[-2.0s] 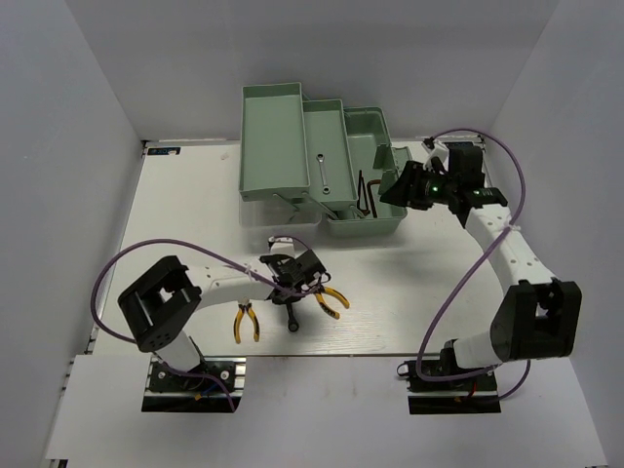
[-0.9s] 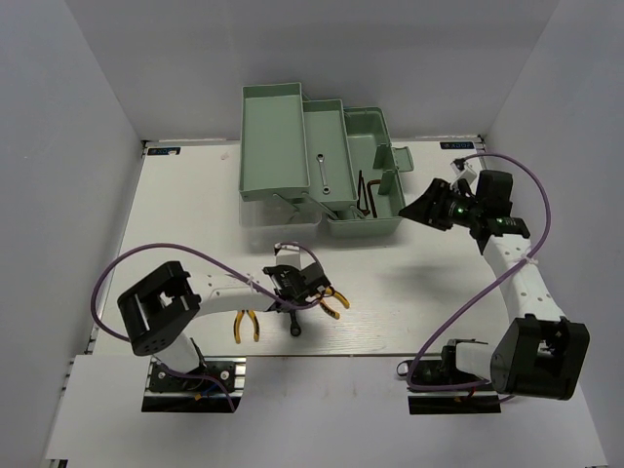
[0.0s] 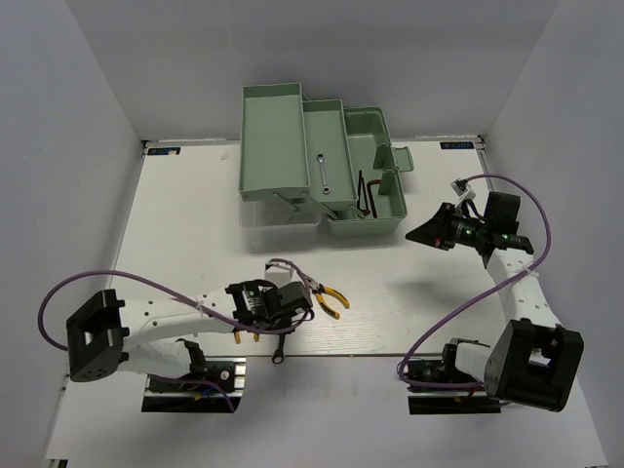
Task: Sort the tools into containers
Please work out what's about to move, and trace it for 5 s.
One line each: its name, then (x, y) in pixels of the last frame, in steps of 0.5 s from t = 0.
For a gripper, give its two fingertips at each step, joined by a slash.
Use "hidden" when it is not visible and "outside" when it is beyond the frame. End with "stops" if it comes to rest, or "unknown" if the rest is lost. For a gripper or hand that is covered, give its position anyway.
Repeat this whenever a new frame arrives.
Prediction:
large silver wrench: (284, 331) (289, 324) (292, 323) (300, 332) (305, 339) (305, 341) (307, 339) (328, 314) (338, 244) (336, 166) (335, 169)
robot's left gripper: (281, 324)/(286, 324) (288, 318)/(293, 318) (292, 314)/(298, 314) (297, 309)/(297, 309) (292, 322)/(306, 324) (295, 326)/(311, 328) (303, 327)/(309, 327) (313, 308)/(318, 309) (368, 217)/(374, 218) (328, 142)/(334, 142) (325, 137)/(349, 138)
robot's right gripper: (407, 235)/(407, 235) (409, 236)/(409, 236) (409, 239)/(409, 239) (409, 239)/(409, 239) (409, 240)/(409, 240) (411, 240)/(411, 240) (413, 239)/(413, 239) (414, 240)/(414, 240) (418, 241)/(418, 241) (417, 244)/(417, 244) (409, 247)/(417, 246)

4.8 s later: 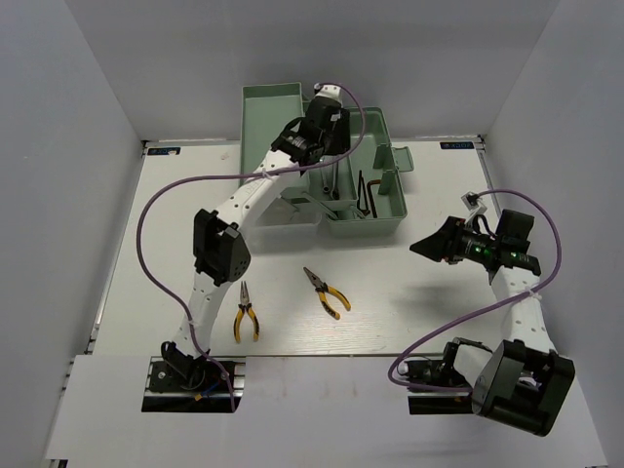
yellow-black combination pliers: (327, 293) (327, 293) (327, 293) (327, 293) (326, 292) (289, 206) (264, 146) (270, 156) stops
yellow needle-nose pliers: (246, 313) (246, 313) (246, 313) (246, 313) (246, 313) (246, 313) (246, 313) (246, 313) (248, 312) (270, 271) (307, 182)
robot's left gripper: (325, 141)/(346, 142) (318, 149)/(318, 149) (221, 290)/(245, 292) (221, 300)/(244, 299) (221, 298)/(247, 298) (221, 301)/(250, 300) (220, 312)/(250, 308) (228, 319)/(241, 317) (232, 322)/(242, 321) (253, 307)/(253, 307) (298, 183)/(298, 183)
robot's right gripper: (411, 245)/(419, 246) (381, 272)/(381, 271) (338, 298)/(341, 286) (335, 293)/(338, 285) (337, 294)/(337, 292) (288, 185)/(289, 182) (266, 151)/(277, 135) (339, 120)/(359, 107) (369, 202)/(386, 196) (389, 216)/(389, 216) (390, 259)/(396, 256)

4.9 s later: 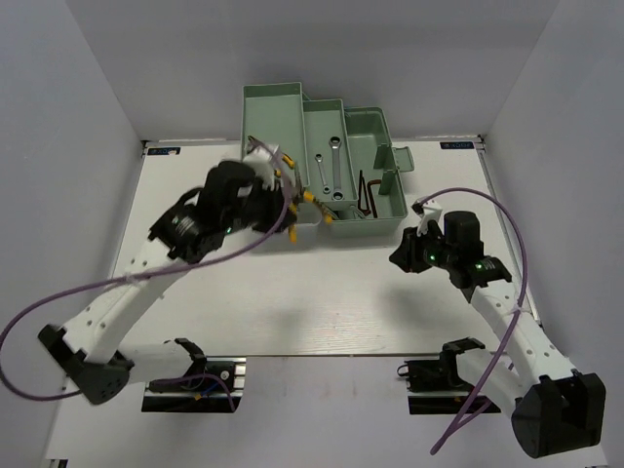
yellow needle-nose pliers: (304, 207) (309, 124) (277, 129) (279, 145) (280, 145) (280, 145) (280, 145) (280, 147) (281, 151) (283, 150) (290, 148)
robot's left gripper: (293, 215)/(293, 215) (288, 140)/(288, 140) (257, 141)/(271, 141) (260, 147)/(260, 147) (184, 236)/(216, 230) (173, 258)/(206, 247) (177, 258)/(210, 248) (232, 282)/(232, 282) (258, 276)/(260, 273) (263, 258)/(263, 258) (272, 237)/(272, 237)
robot's right gripper: (390, 257)/(396, 254) (392, 257)/(399, 255) (391, 257)/(406, 251) (388, 262)/(388, 262) (325, 238)/(325, 223) (277, 241)/(277, 224) (268, 237)/(267, 219) (269, 231)/(269, 231) (269, 235)/(270, 235) (269, 233)/(269, 232) (273, 229)/(273, 229)

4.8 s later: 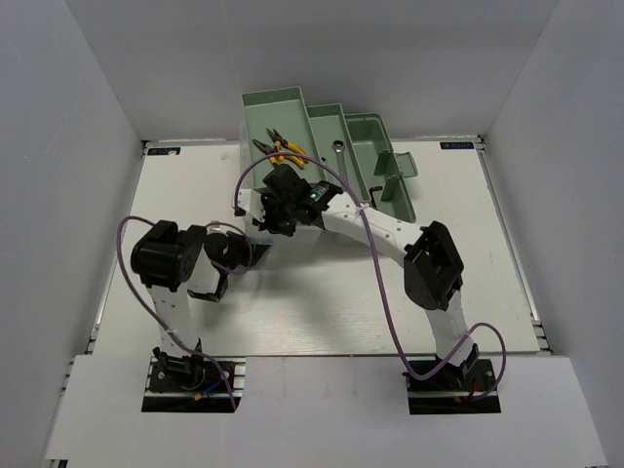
large silver wrench: (343, 172) (349, 173) (355, 168) hidden (371, 161) hidden hidden hidden hidden hidden hidden
yellow-black combination pliers: (277, 158) (286, 158) (294, 151) (304, 147) (316, 144) (332, 143) (353, 150) (368, 161) (371, 165) stops
yellow needle-nose pliers: (287, 148) (294, 147) (305, 139) (313, 135) (326, 131) (342, 130) (361, 137) (376, 150) (379, 156) stops
green toolbox with clear lid: (328, 167) (332, 166) (337, 162) (340, 159) (344, 157) (347, 153) (355, 150) (367, 154) (372, 160) stops
robot's left gripper: (270, 240)/(270, 240) (272, 237)/(272, 237) (270, 223)/(270, 223) (274, 217)/(274, 217) (275, 207)/(275, 207) (277, 191)/(277, 191) (301, 168)/(301, 168) (317, 173)/(317, 172) (306, 173)/(306, 173) (328, 202)/(328, 202) (336, 209)/(336, 209)
robot's right gripper: (271, 230)/(271, 230) (268, 232)/(271, 214) (270, 225)/(275, 200) (332, 148)/(340, 140) (439, 171)/(439, 171) (417, 187)/(417, 187) (413, 191)/(413, 191) (408, 202)/(408, 202) (422, 193)/(427, 192) (425, 201)/(431, 200) (431, 203)/(437, 203)

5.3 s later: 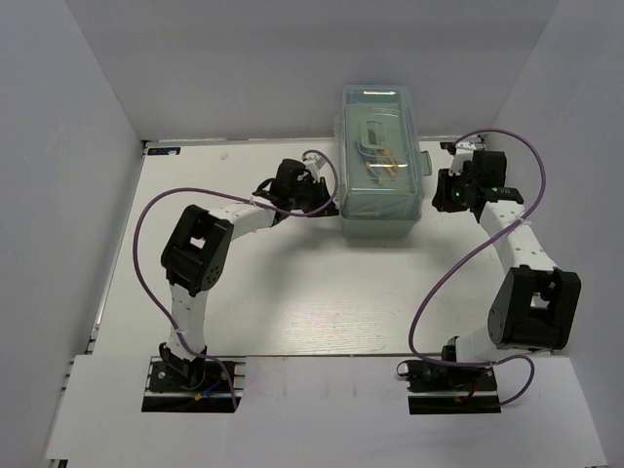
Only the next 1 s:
robot's left gripper: (340, 213)/(340, 213) (305, 216)/(325, 220) (245, 228)/(275, 240)
robot's right gripper: (434, 202)/(441, 202) (424, 214)/(453, 209) (421, 243)/(450, 242)

